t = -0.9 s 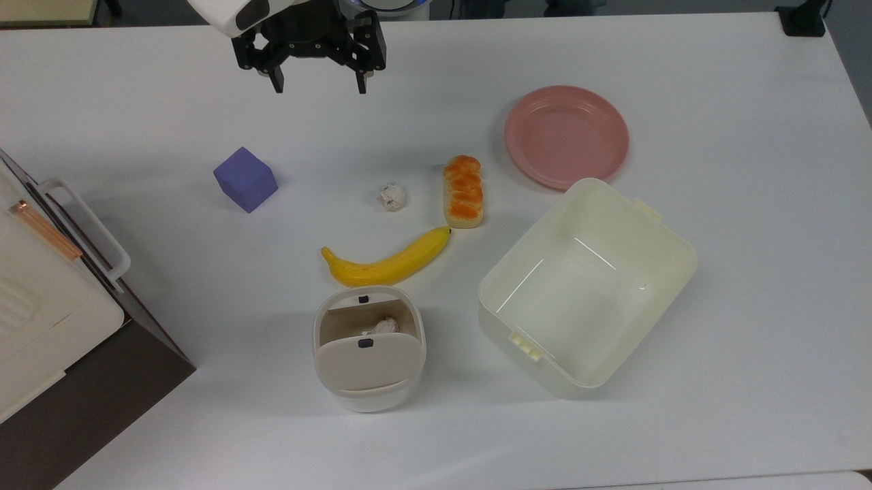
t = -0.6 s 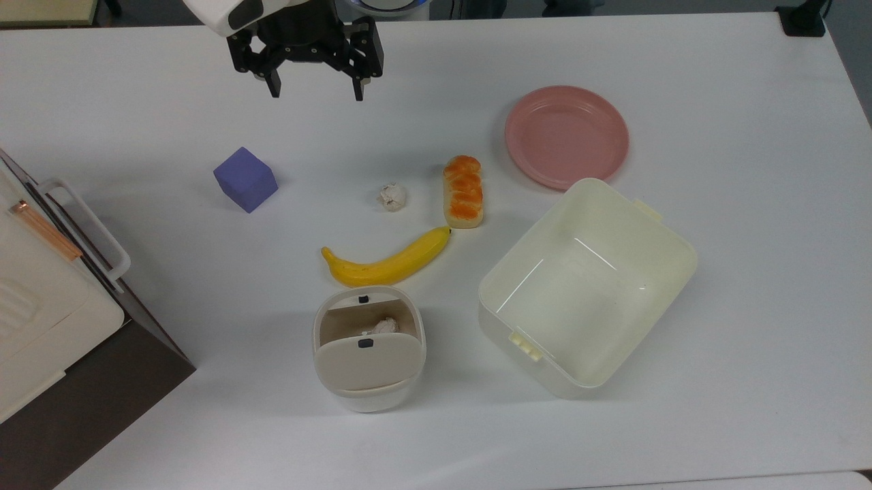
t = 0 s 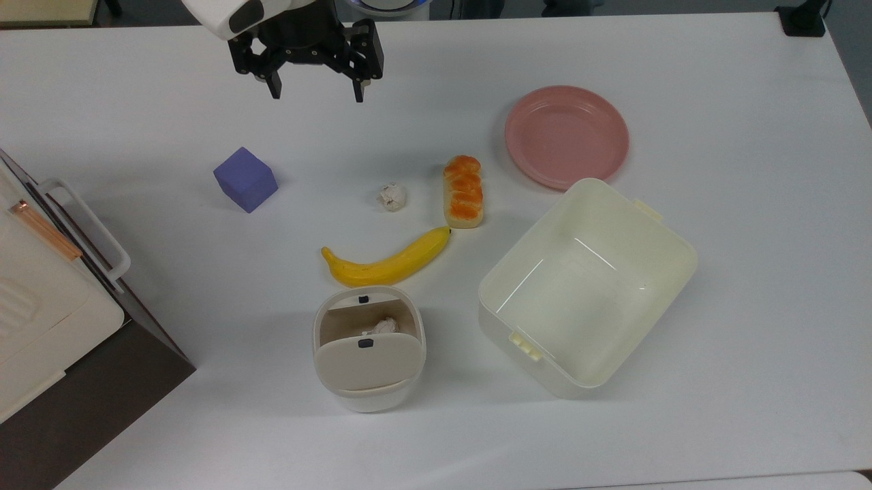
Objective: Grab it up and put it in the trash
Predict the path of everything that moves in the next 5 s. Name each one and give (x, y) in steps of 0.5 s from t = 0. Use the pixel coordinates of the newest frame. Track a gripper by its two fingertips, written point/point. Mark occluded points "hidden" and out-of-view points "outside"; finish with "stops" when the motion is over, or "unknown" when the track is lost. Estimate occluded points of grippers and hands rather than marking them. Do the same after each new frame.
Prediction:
crumpled white paper ball: (392, 197) (392, 197) (392, 197) (392, 197) (392, 197) (392, 199) (388, 192) (363, 244) hidden hidden hidden
gripper: (280, 93)/(356, 96) (304, 128)/(373, 129) (335, 154)/(395, 154) (370, 177)/(426, 174) (373, 194)/(425, 192) (374, 203)/(415, 202) (385, 198)/(397, 198) (357, 251)/(378, 251) (338, 326)/(377, 328) (323, 314)/(399, 321) (311, 172)/(386, 182)

